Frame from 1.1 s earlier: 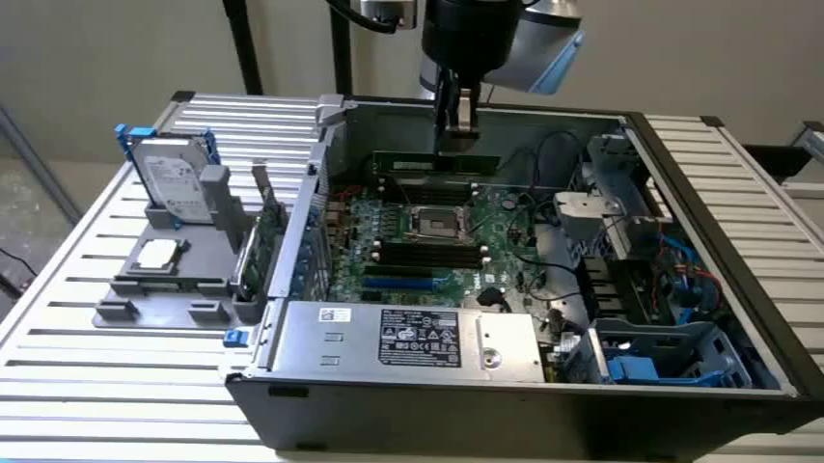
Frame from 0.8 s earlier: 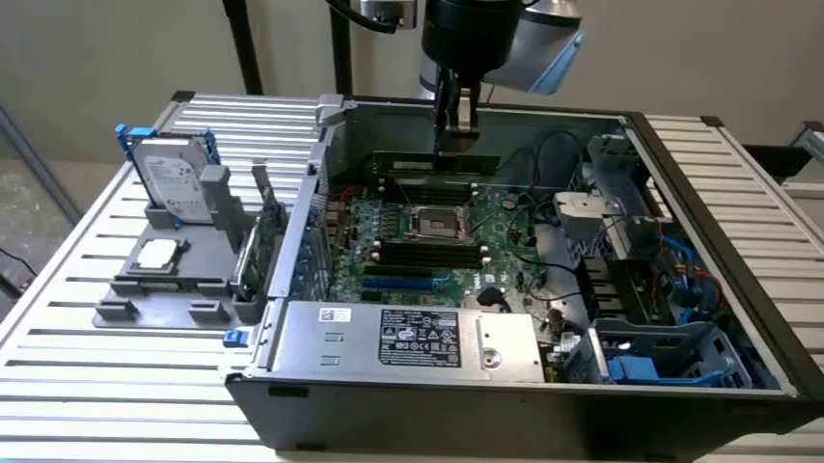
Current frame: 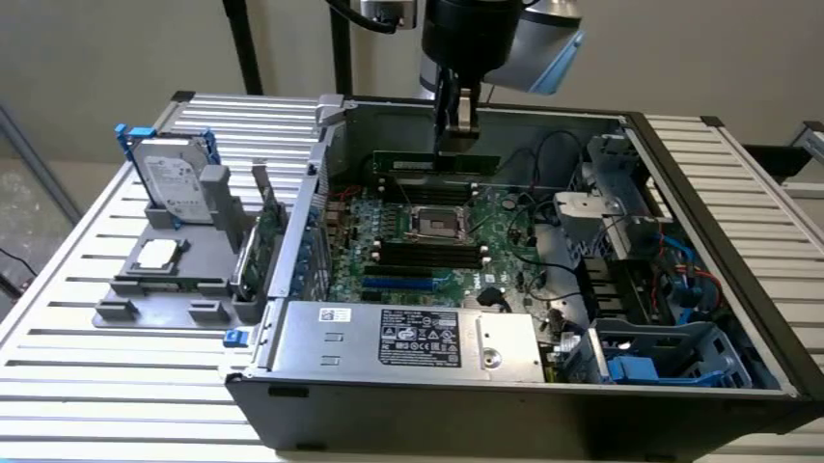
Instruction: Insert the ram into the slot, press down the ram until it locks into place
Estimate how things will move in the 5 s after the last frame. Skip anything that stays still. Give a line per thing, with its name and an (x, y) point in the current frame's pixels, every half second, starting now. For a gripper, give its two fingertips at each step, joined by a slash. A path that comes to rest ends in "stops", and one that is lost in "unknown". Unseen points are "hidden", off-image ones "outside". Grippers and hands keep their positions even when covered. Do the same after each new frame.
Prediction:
green RAM stick: (435, 165) (435, 167) (434, 170) (434, 172) (435, 176) (439, 181) (441, 189) (443, 198) (443, 207) (440, 214) (435, 220)
gripper: (446, 157)/(446, 159) (445, 158)/(446, 160) (444, 160)/(444, 162) (442, 164)/(442, 166) (443, 170)/(443, 172) (445, 176)/(445, 178) (450, 182)/(450, 184) (449, 192)/(450, 194) (449, 201)/(449, 203) (447, 209)/(447, 211) (440, 214)/(440, 216)

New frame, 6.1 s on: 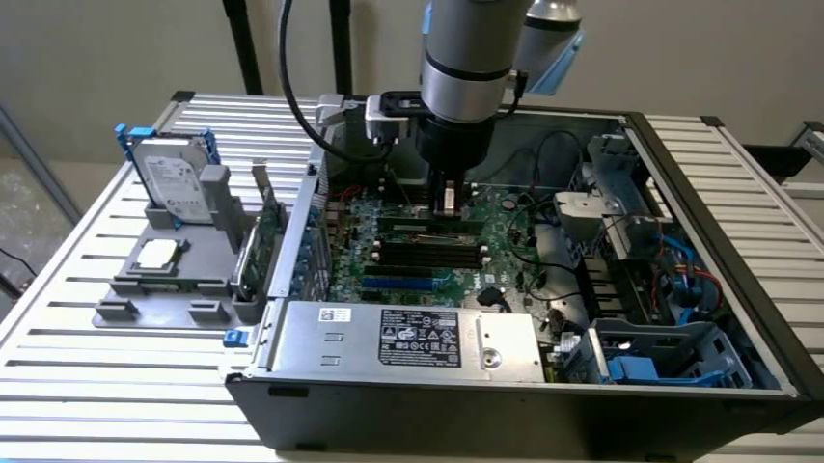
green RAM stick: (430, 226) (432, 231) (433, 236) (434, 240) (434, 243) (434, 245) stops
gripper: (435, 220)/(435, 222) (436, 224)/(436, 226) (439, 228)/(439, 230) (438, 232)/(438, 234) (438, 235)/(438, 237) (439, 238)/(439, 240) stops

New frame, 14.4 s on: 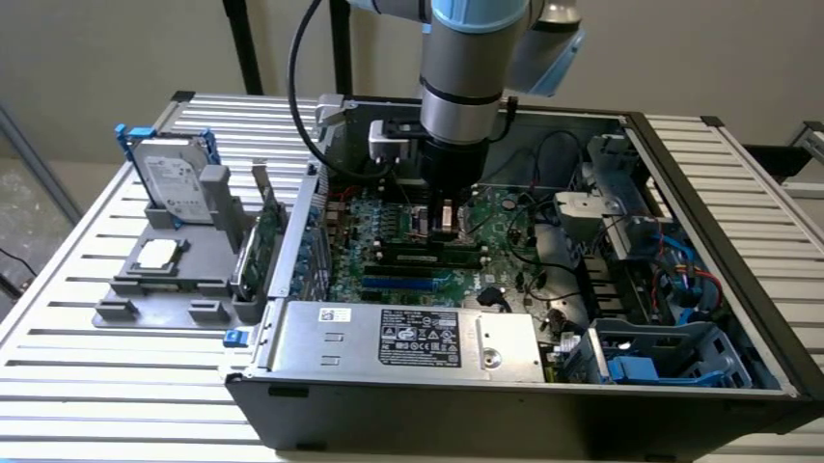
gripper: (433, 241)/(433, 242) (433, 240)/(433, 241) (437, 230)/(437, 230) (443, 225)/(443, 226) stops

